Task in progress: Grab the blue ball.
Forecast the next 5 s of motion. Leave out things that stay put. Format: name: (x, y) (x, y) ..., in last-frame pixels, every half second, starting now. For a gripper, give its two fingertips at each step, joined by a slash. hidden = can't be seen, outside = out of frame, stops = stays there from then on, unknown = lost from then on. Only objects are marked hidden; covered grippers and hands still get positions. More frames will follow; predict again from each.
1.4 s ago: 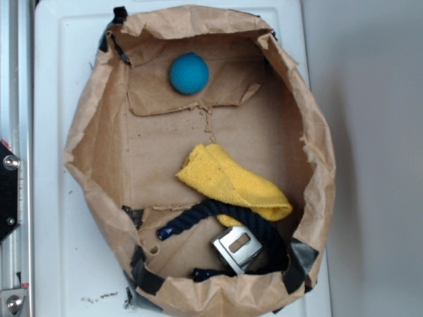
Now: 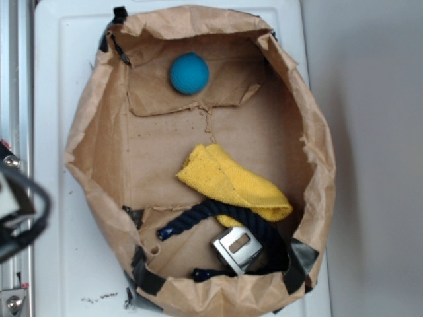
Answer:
black robot gripper: outside (235, 195)/(215, 119) (213, 166)/(204, 114) (204, 176)/(165, 113) (200, 174)/(152, 101) (206, 162)/(167, 84) (206, 147)/(169, 74) (205, 126)/(172, 63) (227, 127)/(202, 63) (224, 123)/(202, 63) (223, 112)/(204, 54)

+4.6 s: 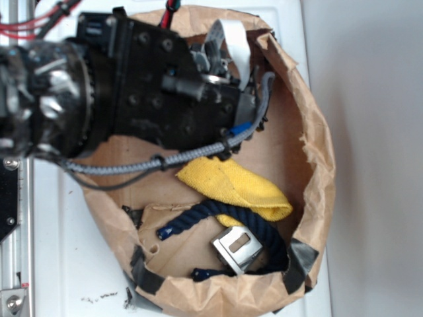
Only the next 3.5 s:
black robot gripper: (223, 122)/(202, 63) (224, 111)/(205, 53) (228, 102)/(211, 48) (224, 97)/(201, 44) (202, 92)/(185, 50) (194, 97)/(182, 59) (192, 105)/(175, 66) (184, 116)/(157, 74)

